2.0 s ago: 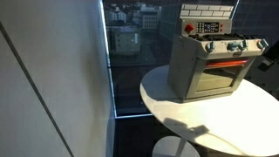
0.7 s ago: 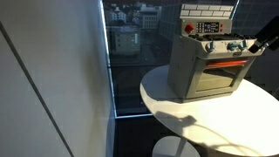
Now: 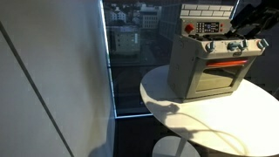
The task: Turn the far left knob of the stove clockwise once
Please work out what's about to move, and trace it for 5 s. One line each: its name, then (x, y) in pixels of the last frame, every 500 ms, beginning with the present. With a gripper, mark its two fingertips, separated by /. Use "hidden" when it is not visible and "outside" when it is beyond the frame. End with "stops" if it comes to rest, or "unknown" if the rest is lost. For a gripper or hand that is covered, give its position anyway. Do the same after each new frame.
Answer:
gripper: (246, 39)/(228, 38) (238, 40)/(221, 39) (234, 42)/(217, 40) (224, 48)/(208, 46) (219, 48)/(204, 46) (218, 46)/(203, 44) (217, 46)/(203, 44) (216, 46)/(203, 44) (216, 46)/(205, 44) (215, 46)/(207, 45) (214, 45)/(209, 44)

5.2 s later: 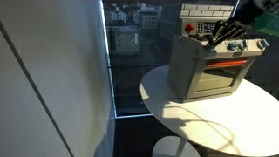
gripper: (214, 45)/(209, 44) (213, 45)/(211, 44) (213, 45)/(211, 44) (214, 45)/(211, 44) (214, 46)/(212, 44) (214, 46)/(212, 44) (214, 46)/(212, 44) (214, 46)/(212, 44) (222, 39)/(214, 29) (233, 38)/(219, 22) (243, 42)/(226, 28)

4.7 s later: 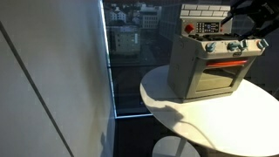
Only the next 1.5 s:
gripper: (237, 40)/(221, 25) (252, 45)/(232, 33) outside/(257, 43) outside

